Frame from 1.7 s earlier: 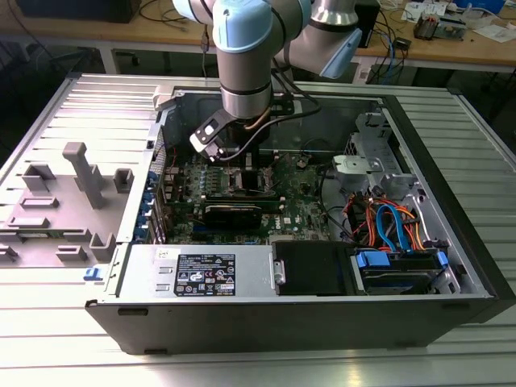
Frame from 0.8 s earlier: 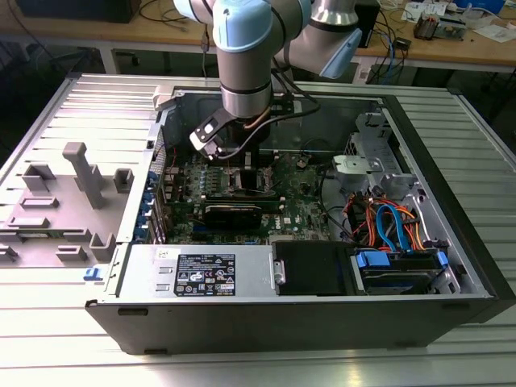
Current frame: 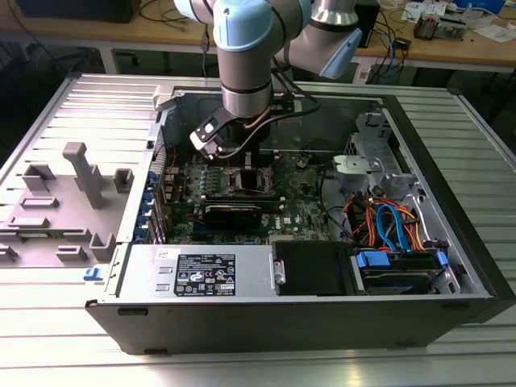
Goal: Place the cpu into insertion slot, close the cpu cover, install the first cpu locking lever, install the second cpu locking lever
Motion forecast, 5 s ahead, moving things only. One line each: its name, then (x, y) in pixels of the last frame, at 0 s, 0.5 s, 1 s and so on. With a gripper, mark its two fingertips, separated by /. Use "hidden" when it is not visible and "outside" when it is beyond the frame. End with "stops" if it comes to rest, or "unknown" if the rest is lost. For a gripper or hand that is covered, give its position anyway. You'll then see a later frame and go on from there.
gripper: (252, 192)/(252, 171) (252, 191)/(253, 174) (252, 191)/(253, 175) (252, 192)/(253, 175) (253, 193)/(253, 174) (253, 193)/(253, 174) (253, 191)/(254, 172) (253, 188)/(254, 169) (254, 184)/(255, 168) (254, 178)/(254, 173) (253, 175)/(253, 175)

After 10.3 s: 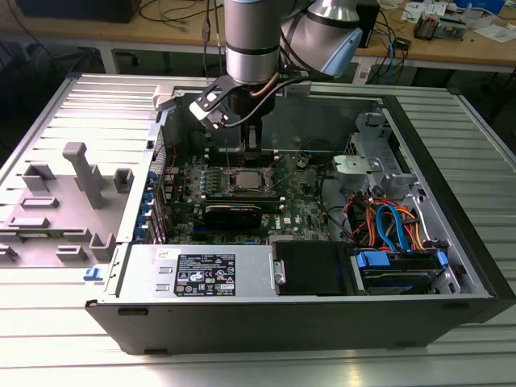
gripper: (251, 165)/(251, 165) (251, 163)/(251, 163) (251, 163)/(251, 163) (258, 163)/(258, 163) (258, 158)/(258, 158) stops

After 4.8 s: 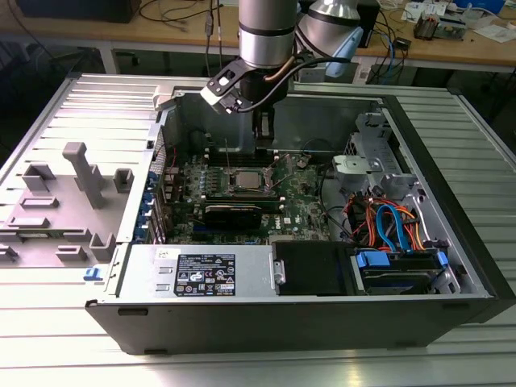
gripper: (261, 156)/(261, 156) (261, 154)/(261, 154) (263, 154)/(263, 154) (269, 154)/(269, 154) (274, 154)/(274, 154) (277, 154)/(277, 154) (280, 154)/(280, 154) stops

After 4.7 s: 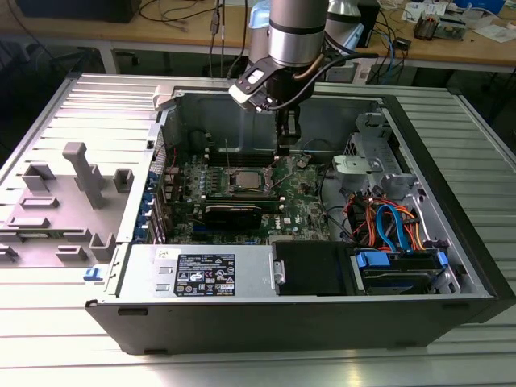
gripper: (282, 154)/(282, 154) (283, 154)/(282, 154) (283, 154)/(283, 154) (288, 155)/(288, 154) (291, 155)/(291, 154) (294, 155)/(294, 154) (294, 155)/(294, 154) (294, 155)/(294, 154) (295, 155)/(294, 154) (296, 155)/(296, 155) (299, 155)/(299, 155)

